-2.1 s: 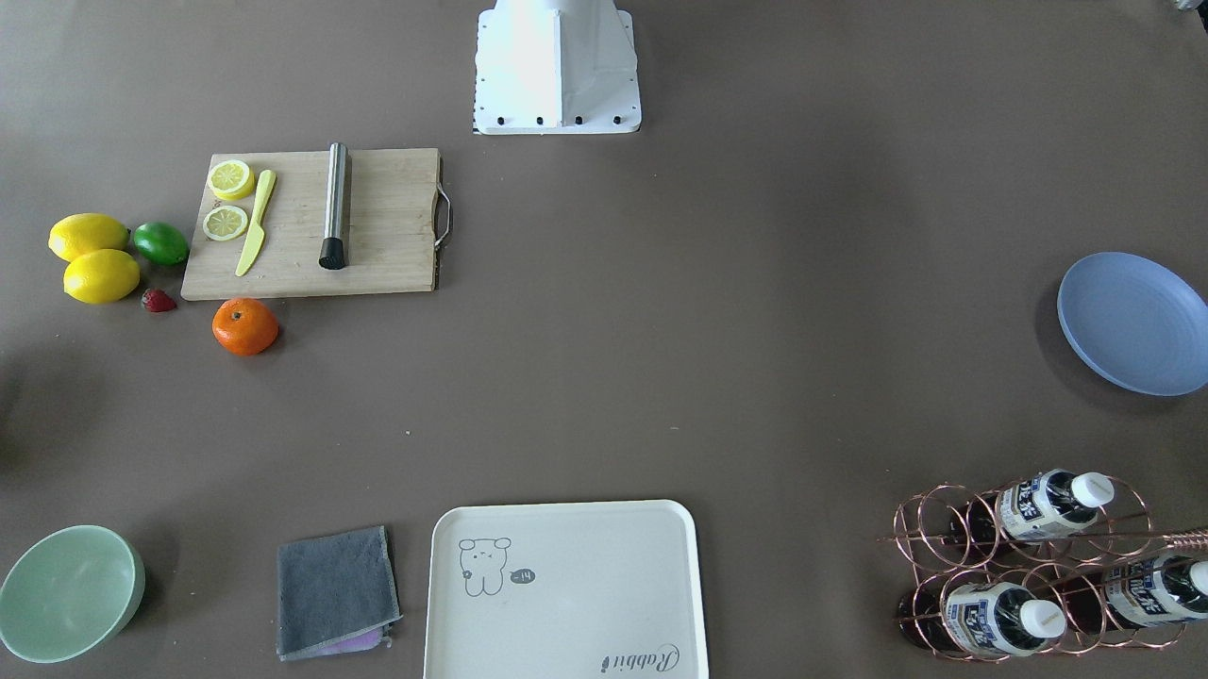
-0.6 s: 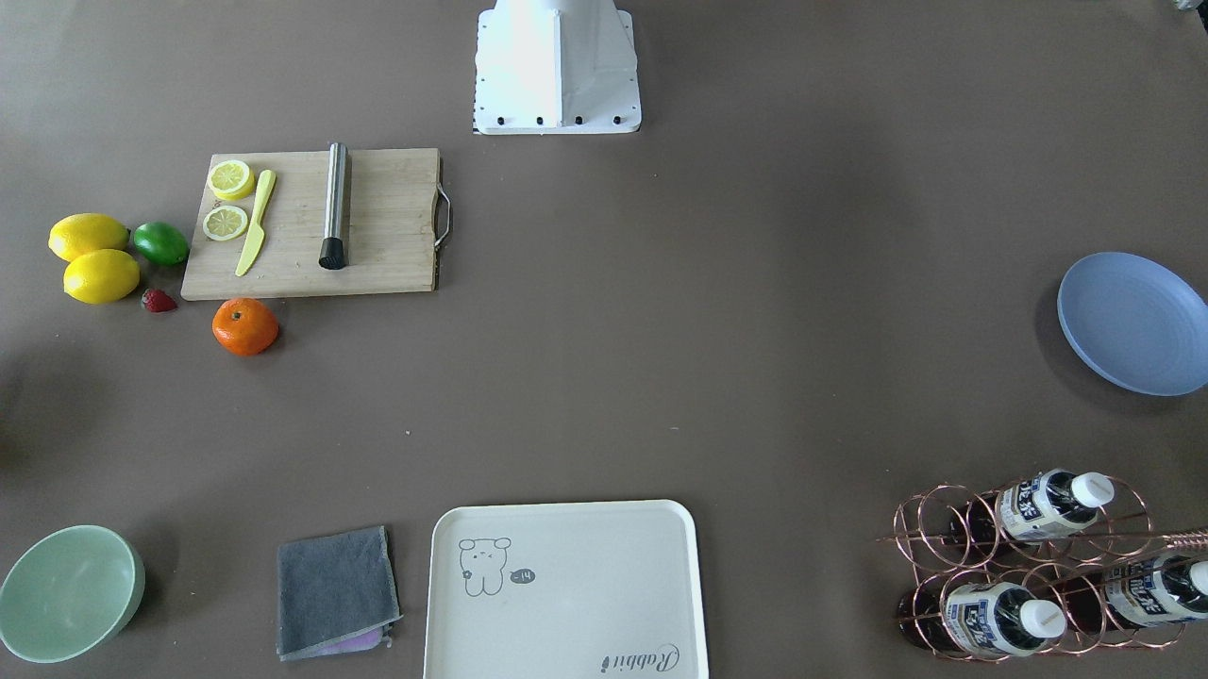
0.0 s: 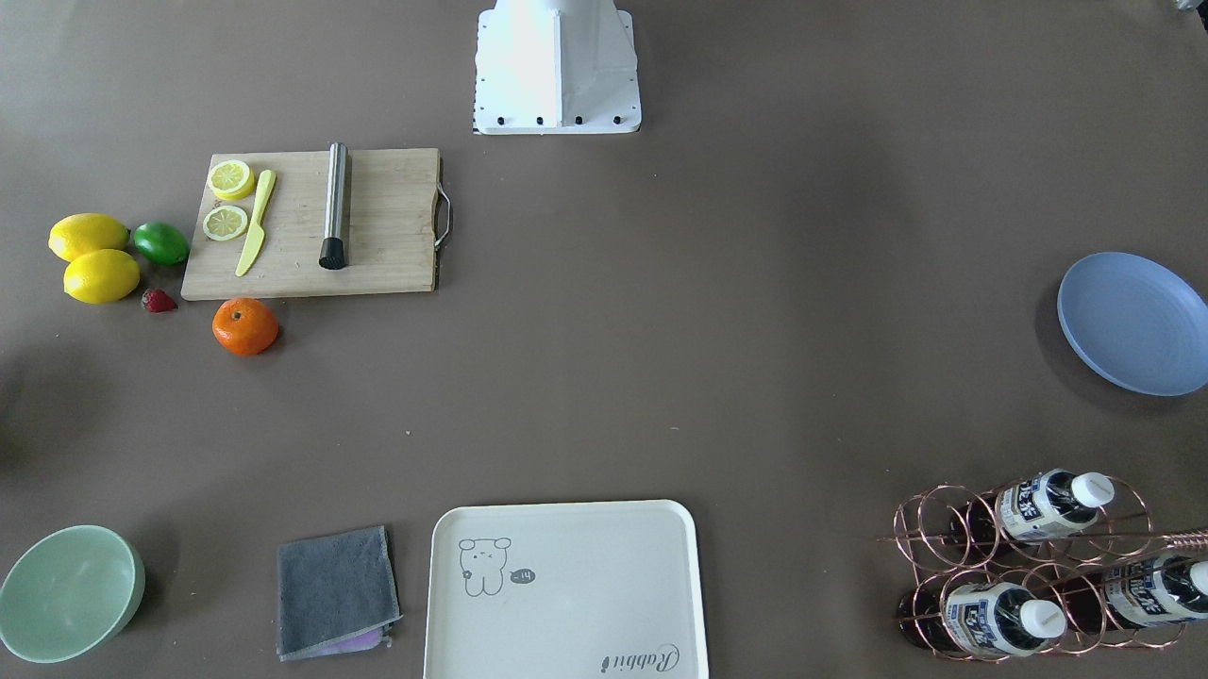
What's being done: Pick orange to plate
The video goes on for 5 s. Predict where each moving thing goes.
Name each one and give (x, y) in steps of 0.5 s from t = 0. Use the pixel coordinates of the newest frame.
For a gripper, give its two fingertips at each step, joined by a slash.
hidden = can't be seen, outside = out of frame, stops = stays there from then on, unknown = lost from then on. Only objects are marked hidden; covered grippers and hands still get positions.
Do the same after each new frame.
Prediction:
blue plate: (1136, 323) (1136, 323) (1136, 323) (1136, 323) (1136, 323) (1136, 323) (1136, 323) (1136, 323) (1136, 323) (1110, 330) (1074, 338)
robot's left gripper: outside outside outside outside outside outside/(1204, 293) outside/(1191, 299) outside/(1181, 299) outside/(1185, 302) (1202, 308)/(1198, 308) (1150, 323)/(1148, 323)
robot's right gripper: outside outside outside outside outside outside outside outside outside outside (78, 317)/outside

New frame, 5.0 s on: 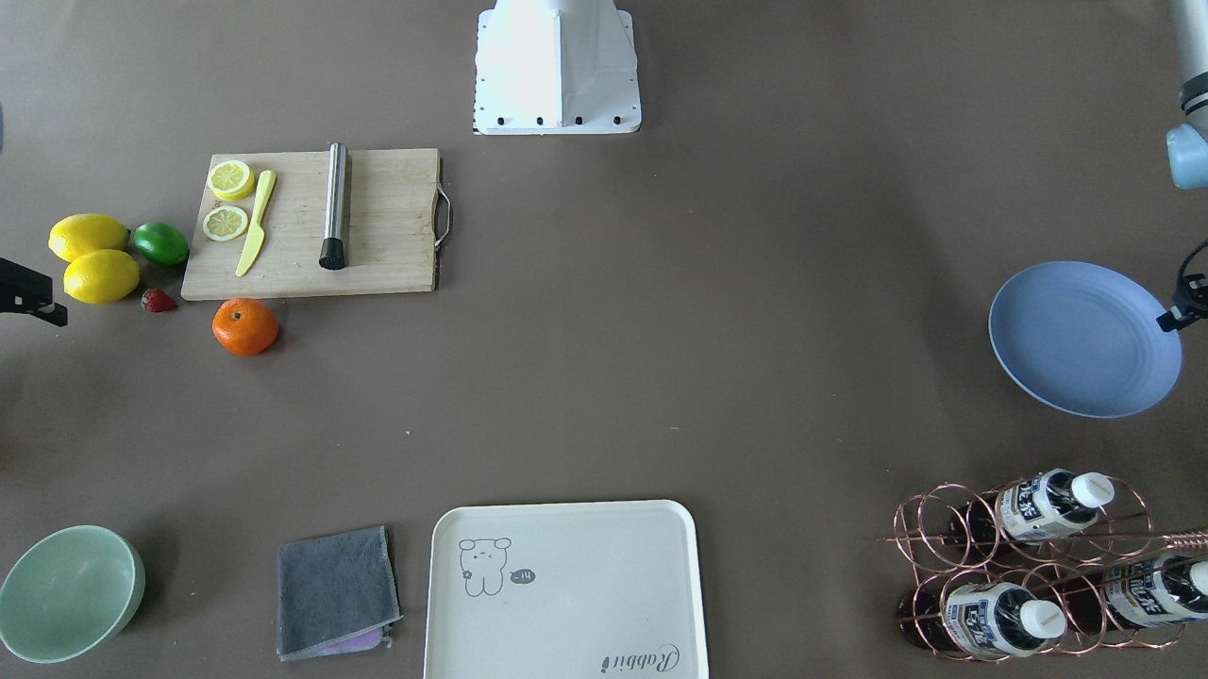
blue plate: (1085, 338) (922, 339) (759, 341) (653, 331) (602, 310) (564, 295) stops
orange: (245, 326) (245, 326) (245, 326) (245, 326) (245, 326) (245, 326) (245, 326) (255, 326) (266, 326) (412, 308) (515, 295)
robot's left gripper: (1159, 324)/(1157, 324) (986, 317)/(984, 317) (822, 323)/(820, 323) (715, 310)/(713, 310) (662, 289)/(660, 289) (639, 280)/(637, 280) (635, 278)/(631, 278) (660, 278)/(612, 278) (693, 287)/(640, 288) (808, 282)/(755, 280) (843, 287)/(789, 285)
robot's right gripper: (66, 318)/outside (217, 316)/(138, 335) (252, 330)/(177, 348) (255, 327)/(183, 344) (264, 317)/(194, 334) (270, 314)/(201, 331) (277, 325)/(209, 343) (275, 328)/(223, 340) (297, 326)/(241, 340) (456, 309)/(399, 319) (556, 298)/(503, 304)

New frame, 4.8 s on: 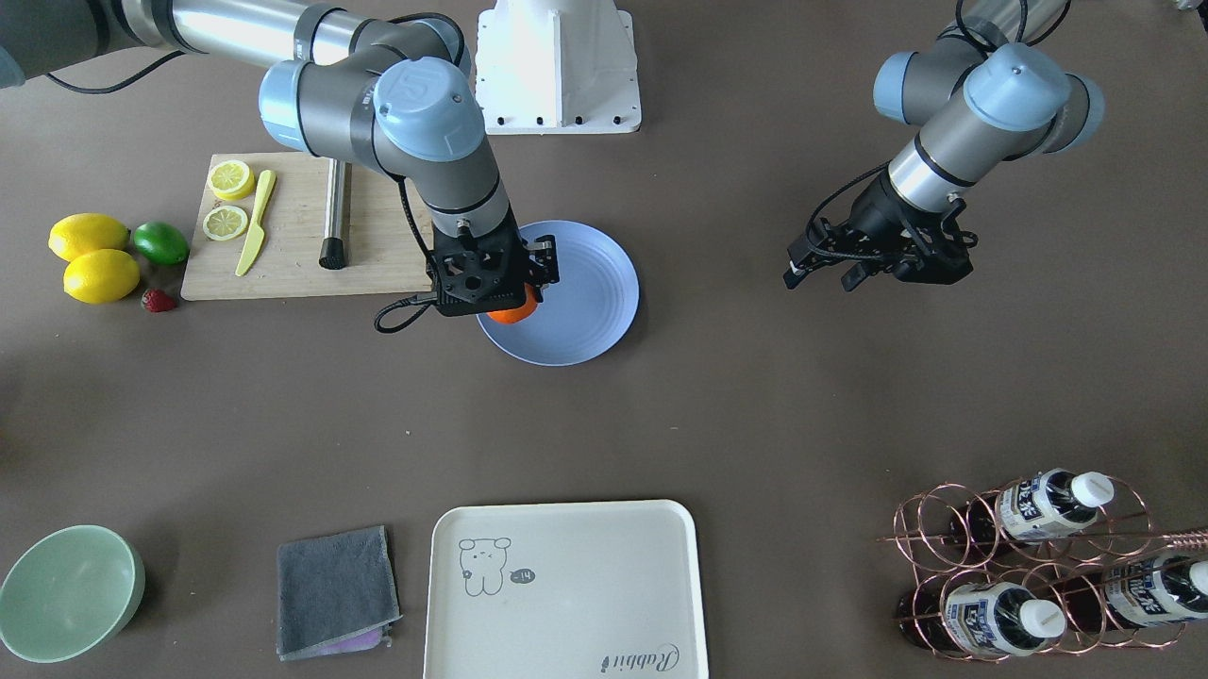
orange: (508, 296) (529, 292) (549, 289) stops
robot's left gripper: (839, 286)/(786, 284) (845, 288)/(791, 286) (845, 288)/(791, 286) (845, 288)/(791, 286) (933, 302)/(874, 303) (1125, 288)/(1056, 285) outside outside stops
robot's right gripper: (538, 300)/(483, 307) (571, 294)/(520, 299) (574, 298)/(525, 304) (589, 290)/(524, 298) (427, 280)/(350, 292) (118, 297)/(30, 320) outside outside outside stops

